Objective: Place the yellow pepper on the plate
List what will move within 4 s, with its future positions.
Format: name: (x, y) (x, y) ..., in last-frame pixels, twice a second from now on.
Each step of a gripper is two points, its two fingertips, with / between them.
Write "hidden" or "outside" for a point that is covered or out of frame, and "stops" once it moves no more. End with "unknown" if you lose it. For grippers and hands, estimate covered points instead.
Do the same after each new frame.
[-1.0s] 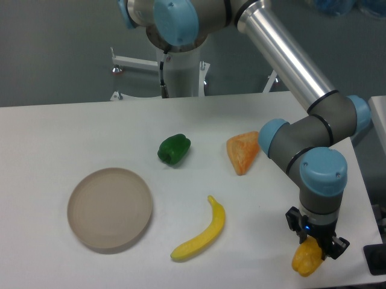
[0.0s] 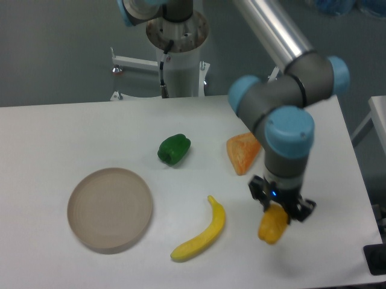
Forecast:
yellow pepper: (273, 223) (215, 203) (166, 201) (117, 199) (106, 201) (107, 203) stops
gripper: (295, 228)/(276, 218) (214, 194)/(194, 189) (142, 191)/(122, 187) (126, 194)/(107, 188) (118, 197)/(101, 189) (119, 200)/(102, 191) (125, 200)/(97, 186) (166, 205)/(133, 194) (257, 199)/(224, 185)

